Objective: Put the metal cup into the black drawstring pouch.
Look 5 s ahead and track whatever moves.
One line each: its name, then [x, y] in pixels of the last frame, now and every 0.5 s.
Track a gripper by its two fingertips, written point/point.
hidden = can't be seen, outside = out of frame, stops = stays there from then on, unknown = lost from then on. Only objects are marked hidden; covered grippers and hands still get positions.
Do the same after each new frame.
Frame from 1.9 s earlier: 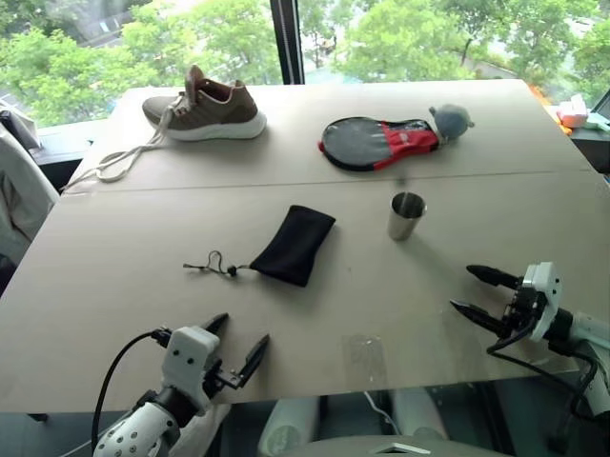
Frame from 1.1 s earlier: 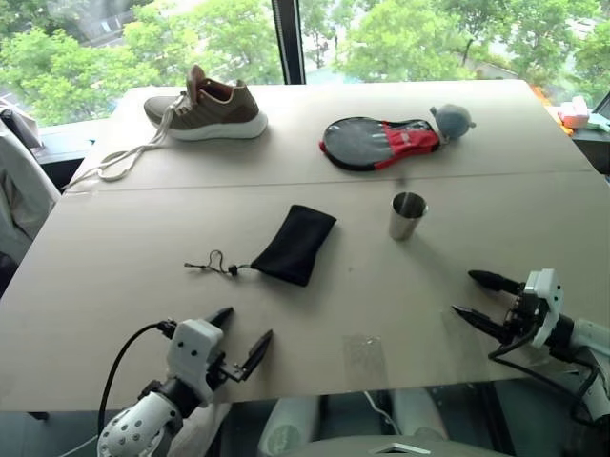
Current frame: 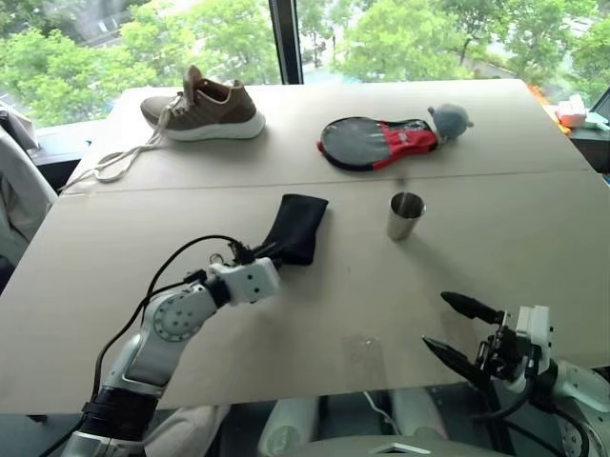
black drawstring pouch: [294, 230] [303, 220] [310, 193] [309, 185] [311, 186] [318, 187] [314, 188] [319, 192] [309, 170] [311, 165] [313, 179]
metal cup: [406, 216] [406, 216] [406, 216] [414, 216] [401, 205] [344, 187] [348, 189] hidden [335, 170] [342, 171] hidden
left gripper: [275, 243]/[282, 248] [287, 229]/[291, 232] [296, 193]/[300, 197] [296, 183]/[300, 186] [298, 183]/[302, 186] [304, 186]/[307, 190] [324, 186]/[328, 189] [346, 189]/[349, 193] [347, 193]/[351, 197] [351, 197]/[355, 202] [349, 179]/[353, 183]
right gripper: [441, 294]/[422, 337] [440, 263]/[418, 306] [419, 203]/[407, 250] [421, 206]/[414, 245] [405, 203]/[397, 224] [358, 196]/[342, 210] [358, 200]/[341, 209] [351, 209]/[341, 216] [351, 188]/[344, 197] [363, 173]/[357, 182] [349, 193]/[343, 201]

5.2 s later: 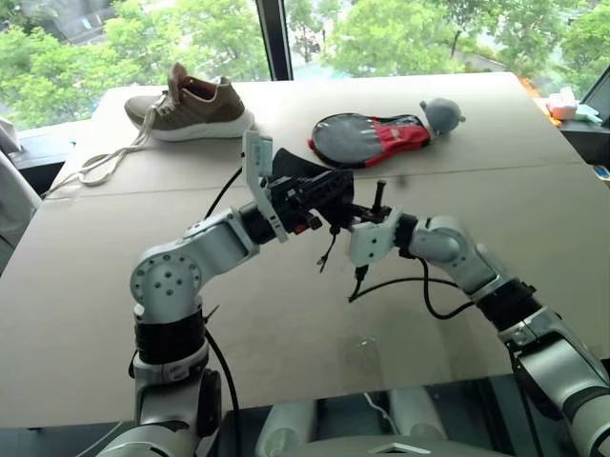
black drawstring pouch: [314, 186] [336, 204] [357, 216] [348, 194] [349, 189] [352, 192] [349, 191] [356, 194] stops
right gripper: [340, 205]/[335, 211] [348, 195]/[344, 225] [367, 182]/[361, 232] [393, 172]/[374, 208] [391, 229]/[376, 259] [373, 226]/[363, 249] [365, 226]/[361, 237] [362, 224]/[359, 233] [367, 218]/[364, 227] [369, 217]/[364, 230] [364, 222]/[359, 234]

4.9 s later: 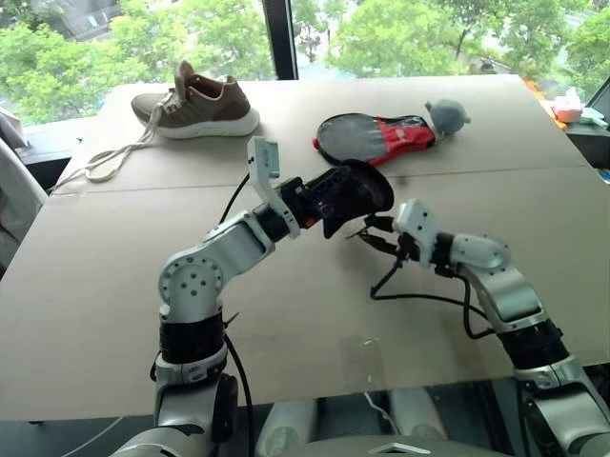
black drawstring pouch: [356, 195] [355, 195] [336, 203] [350, 190] [361, 175] [383, 160] [350, 171] [362, 179] [370, 181] [369, 191] [354, 208]
left gripper: [346, 167]/[351, 170] [346, 168]/[351, 171] [351, 160]/[356, 164] [354, 132]/[368, 139] [360, 97]/[385, 107] [368, 85]/[390, 92] [379, 105]/[386, 109] [375, 134]/[380, 139] [375, 140]/[380, 144] [369, 155]/[374, 160] [348, 187]/[355, 195]
right gripper: [365, 220]/[358, 234] [362, 229]/[360, 234] [412, 155]/[411, 160] [403, 106]/[401, 113] [391, 69]/[387, 77] [379, 49]/[375, 58] [375, 46]/[370, 56] outside outside outside [405, 119]/[384, 155]

